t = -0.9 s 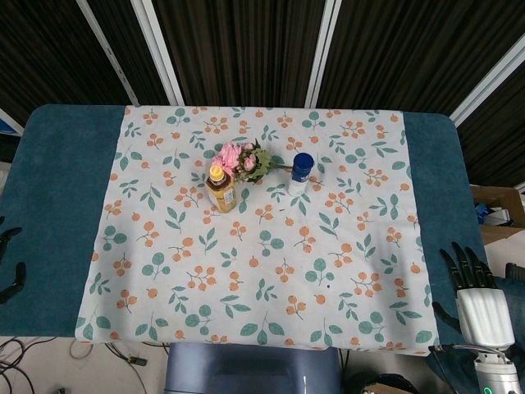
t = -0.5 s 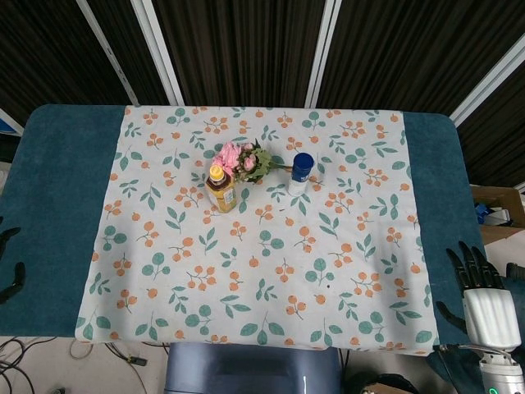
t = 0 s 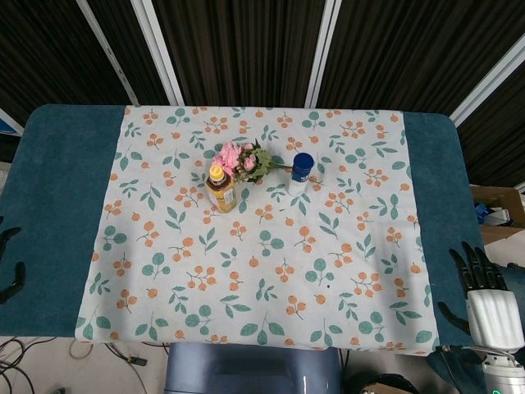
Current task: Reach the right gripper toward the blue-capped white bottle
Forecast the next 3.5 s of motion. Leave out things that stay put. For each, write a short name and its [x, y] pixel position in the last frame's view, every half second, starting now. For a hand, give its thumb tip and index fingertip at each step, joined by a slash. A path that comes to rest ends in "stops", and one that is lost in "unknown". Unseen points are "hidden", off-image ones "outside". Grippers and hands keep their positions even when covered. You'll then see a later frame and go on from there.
right robot hand: [439, 303]/[450, 250] [416, 291]/[428, 234] [372, 246]/[382, 191] [339, 218]/[350, 169] [317, 204]/[329, 159] [296, 198]/[309, 156] [282, 195]/[294, 159] [285, 185]/[288, 170]

